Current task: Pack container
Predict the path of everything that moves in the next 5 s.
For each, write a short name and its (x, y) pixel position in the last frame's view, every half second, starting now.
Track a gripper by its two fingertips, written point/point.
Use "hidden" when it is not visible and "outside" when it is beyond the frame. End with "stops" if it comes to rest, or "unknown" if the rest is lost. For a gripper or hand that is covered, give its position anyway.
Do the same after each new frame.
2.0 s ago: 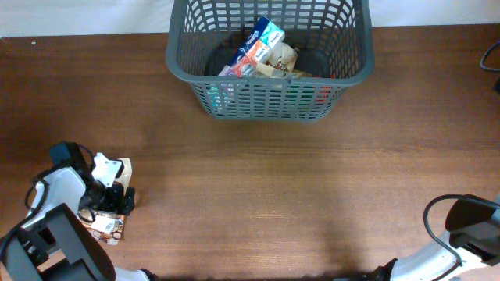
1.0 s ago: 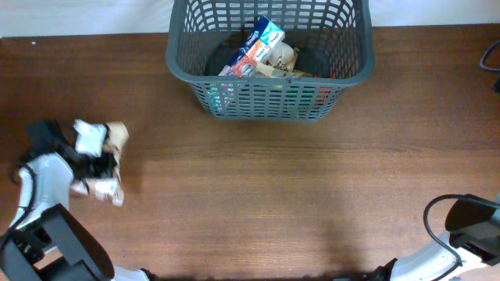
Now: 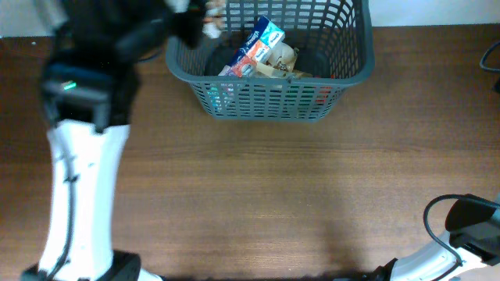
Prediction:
beige snack bag: (198, 6) (255, 33) (252, 62) stops
robot's left gripper: outside (255, 31)/(257, 32) (242, 24)/(271, 49) (166, 29)/(215, 63) (85, 167)/(149, 203) (51, 264)/outside (89, 250)/(147, 262) (131, 180)/(182, 196) (149, 168)/(193, 180) (126, 165)/(173, 170) (132, 164)/(177, 170)

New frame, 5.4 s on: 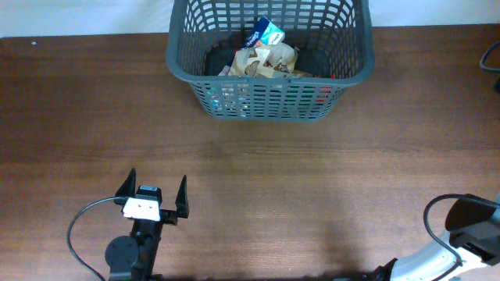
robot's right gripper: outside outside outside outside outside (469, 94)/outside (394, 148)/(447, 146) (375, 160)/(423, 158) (361, 165)/(404, 160) (353, 165)/(394, 159) (351, 165)/(393, 158)

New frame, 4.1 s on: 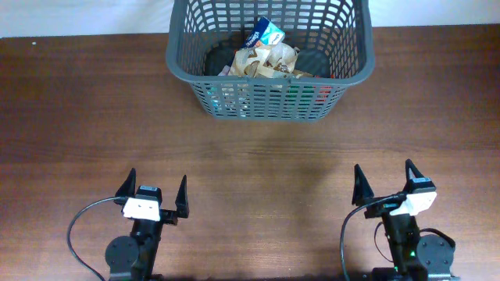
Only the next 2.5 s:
robot's right gripper: (359, 165)/(402, 161) (352, 164)/(394, 158) (349, 167)/(390, 160) (347, 170)/(388, 164) stops

